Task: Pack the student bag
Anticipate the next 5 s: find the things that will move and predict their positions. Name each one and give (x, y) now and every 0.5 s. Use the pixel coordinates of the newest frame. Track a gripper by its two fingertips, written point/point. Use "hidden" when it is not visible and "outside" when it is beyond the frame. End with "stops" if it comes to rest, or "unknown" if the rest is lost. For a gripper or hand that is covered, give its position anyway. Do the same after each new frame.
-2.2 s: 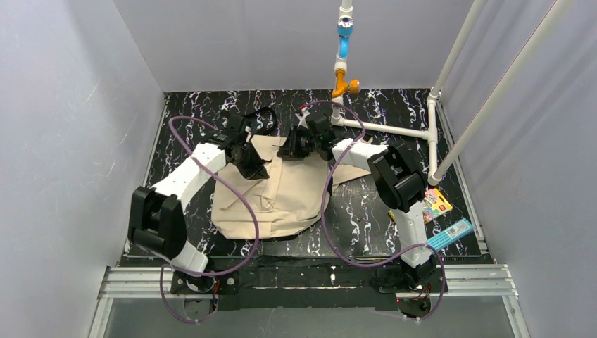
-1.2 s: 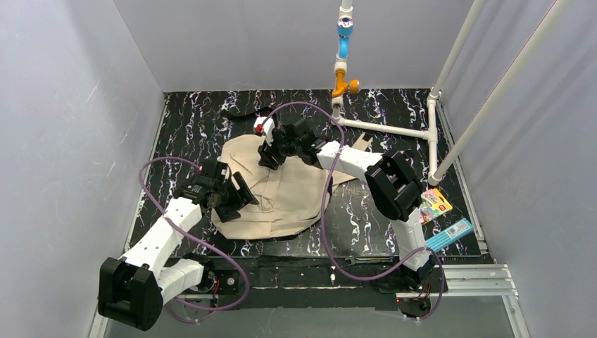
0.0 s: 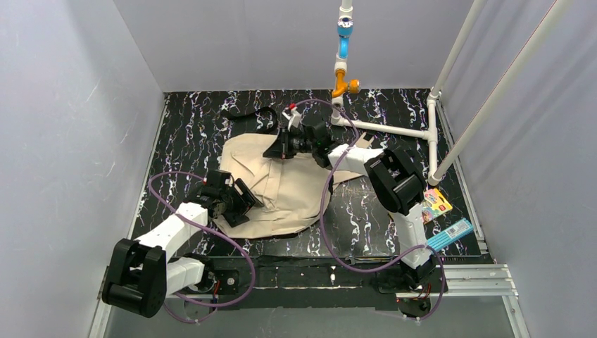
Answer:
beige backpack: (274, 186) (277, 185) (279, 185) (281, 186) (285, 196) stops
robot's left gripper: (248, 218)/(262, 205) (250, 216)/(262, 202) (243, 213)/(252, 203) (250, 206)/(252, 204) (247, 212)/(256, 203) (264, 202)/(270, 193) (269, 201)/(274, 192) (259, 207)/(272, 195) (261, 211)/(272, 200) (258, 209)/(273, 197) (268, 189)/(280, 180)
robot's right gripper: (263, 155)/(263, 155) (263, 175)/(263, 175) (268, 171)/(268, 171) (262, 192)/(262, 192) (265, 180)/(265, 180) (265, 172)/(265, 172) (262, 184)/(262, 184) (275, 179)/(289, 176) (287, 166)/(308, 167) (296, 176)/(297, 176) (290, 169)/(290, 169)

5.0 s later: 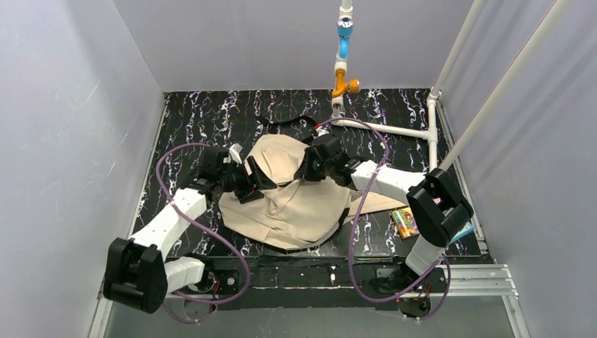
robot's left gripper: (264, 195)/(276, 186) (277, 187)/(285, 182) (280, 181)/(281, 180) (280, 183)/(281, 182) (278, 200)/(279, 199) (271, 213)/(272, 213) (269, 214)/(270, 213) (270, 219)/(271, 218) (270, 221)/(271, 220) (268, 216)/(269, 216) (256, 218)/(272, 210)
robot's right gripper: (296, 176)/(296, 176) (287, 166)/(287, 166) (286, 167)/(288, 167) (289, 175)/(290, 175) (290, 173)/(290, 173) (290, 173)/(290, 173) (287, 173)/(287, 173) (282, 179)/(287, 179) (285, 180)/(285, 180) (279, 174)/(281, 175) (309, 158)/(331, 154)

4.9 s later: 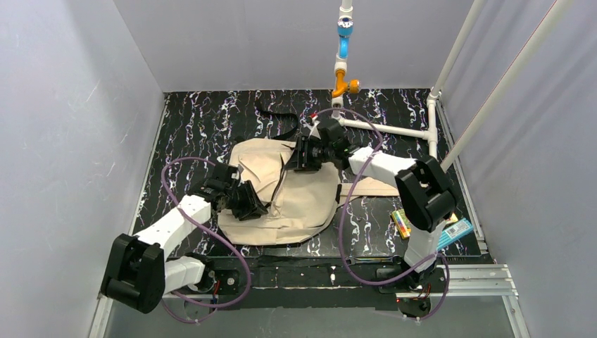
colorful yellow pencil box: (424, 218) (424, 218) (422, 218) (421, 218) (420, 218) (420, 218) (419, 218) (397, 212) (392, 211) stops
robot's left gripper: (260, 216)/(267, 212) (257, 211)/(274, 204) (264, 205)/(281, 200) (266, 202)/(283, 197) (266, 202)/(283, 197) (267, 201)/(283, 197) (269, 202)/(284, 198) (270, 202)/(286, 197) (270, 199)/(286, 196) (267, 195)/(284, 193) (266, 196)/(283, 194)
robot's right gripper: (285, 167)/(294, 168) (366, 158)/(392, 163) (423, 202)/(441, 223) (422, 209)/(439, 229) (421, 207)/(439, 228) (418, 202)/(436, 222) (415, 203)/(435, 222) (372, 198)/(396, 210) (397, 201)/(416, 221) (392, 203)/(410, 222) (386, 200)/(402, 218)

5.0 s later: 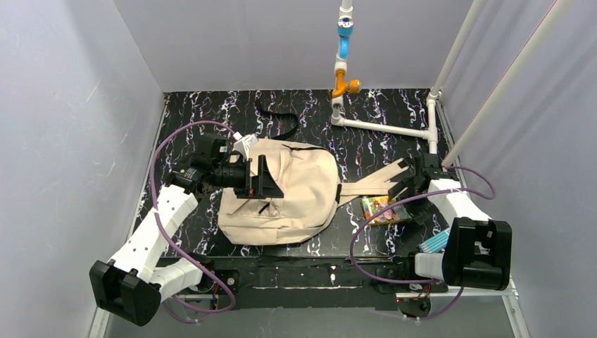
colorful yellow pencil box: (390, 208) (384, 199) (379, 194) (381, 194) (382, 195) (381, 195) (382, 194) (384, 187) (387, 178) (364, 172) (327, 167)
robot's left gripper: (266, 196)/(283, 194) (273, 196)/(289, 194) (306, 200)/(325, 214) (347, 182)/(360, 206) (360, 184)/(369, 209) (360, 184)/(368, 207) (359, 187)/(367, 204) (359, 188)/(368, 203) (354, 189)/(368, 206) (277, 154)/(302, 163) (266, 171)/(275, 170)
robot's right gripper: (391, 201)/(407, 220) (358, 186)/(379, 198) (394, 174)/(414, 189) (398, 182)/(416, 200) (396, 184)/(411, 203) (391, 185)/(405, 202) (385, 184)/(398, 203) (382, 188)/(388, 200) (388, 185)/(388, 185) (386, 156)/(386, 156) (325, 164)/(325, 164)

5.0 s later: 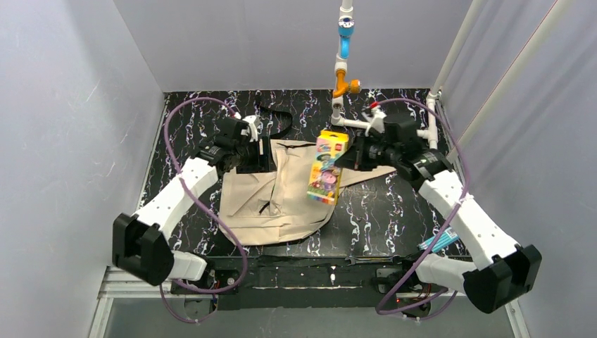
colorful yellow pencil box: (327, 167) (314, 163) (310, 159) (305, 157) (303, 157) (303, 157) (304, 156) (302, 154) (297, 153) (288, 162) (276, 172)
robot's left gripper: (259, 170)/(276, 168) (270, 174)/(281, 174) (272, 178)/(274, 178) (264, 173)/(276, 175) (262, 179)/(276, 181) (260, 179)/(275, 181) (265, 178)/(285, 180) (267, 182)/(275, 184) (264, 175)/(265, 175) stops
robot's right gripper: (338, 162)/(338, 162) (322, 158)/(322, 158) (319, 155)/(319, 155) (313, 152)/(313, 152) (313, 152)/(313, 152) (313, 152)/(313, 152) (313, 152)/(313, 152) (313, 152)/(313, 152) (310, 146)/(310, 146) (302, 155)/(302, 155) (284, 163)/(284, 163)

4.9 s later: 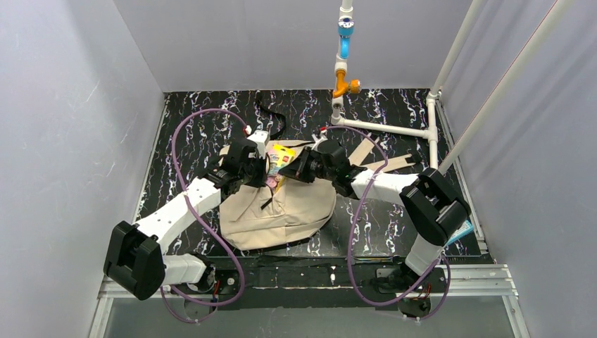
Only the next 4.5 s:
beige backpack: (277, 195) (280, 200) (280, 201) (279, 205) (279, 207) (278, 207) (276, 203) (273, 199) stops
colorful yellow pencil box: (277, 170) (273, 179) (273, 181) (272, 186) (271, 189) (270, 187) (267, 182) (266, 177) (267, 175) (267, 171)
robot's left gripper: (265, 176)/(267, 177) (265, 179)/(266, 180) (260, 171)/(267, 172) (258, 164)/(273, 165) (254, 169)/(268, 169) (261, 170)/(262, 170) (260, 161)/(261, 162) (262, 155)/(263, 155) (260, 153)/(261, 153) (259, 148)/(261, 149)
robot's right gripper: (281, 172)/(281, 172) (279, 182)/(279, 182) (278, 185)/(278, 185) (279, 191)/(279, 191) (279, 191)/(279, 191) (280, 188)/(280, 189) (274, 183)/(274, 183) (269, 178)/(274, 178) (271, 166)/(272, 166) (271, 163)/(272, 163)

